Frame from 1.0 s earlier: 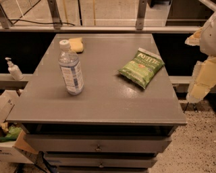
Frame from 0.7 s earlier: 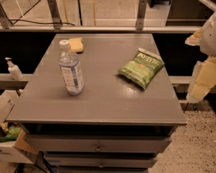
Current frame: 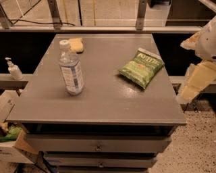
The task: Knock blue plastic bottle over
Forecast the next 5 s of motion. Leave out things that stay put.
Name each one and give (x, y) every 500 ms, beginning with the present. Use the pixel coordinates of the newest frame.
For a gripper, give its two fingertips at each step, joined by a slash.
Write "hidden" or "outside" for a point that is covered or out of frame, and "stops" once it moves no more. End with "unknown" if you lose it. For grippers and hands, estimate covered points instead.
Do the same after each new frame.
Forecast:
clear plastic bottle with blue label: (71, 69) (71, 69) (71, 69) (71, 69) (71, 69) (71, 69) (71, 69) (71, 69) (71, 68) (70, 58) (75, 53)
robot gripper with yellow fingers: (181, 100)/(181, 45) (151, 96)/(160, 44) (126, 91)/(142, 41) (118, 88)/(136, 40) (109, 84)/(130, 39) (83, 79)/(109, 37) (61, 79)/(90, 41) (51, 75)/(78, 41) (49, 70)/(74, 39) (59, 63)/(80, 37) (70, 55)/(89, 34)

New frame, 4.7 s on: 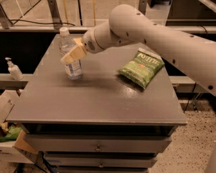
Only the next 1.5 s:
clear plastic bottle with blue label: (70, 55) (77, 52) (80, 56) (80, 56)
robot gripper with yellow fingers: (63, 61)/(82, 36) (74, 52)/(93, 33) (80, 46)/(100, 31) (85, 48)/(105, 33)

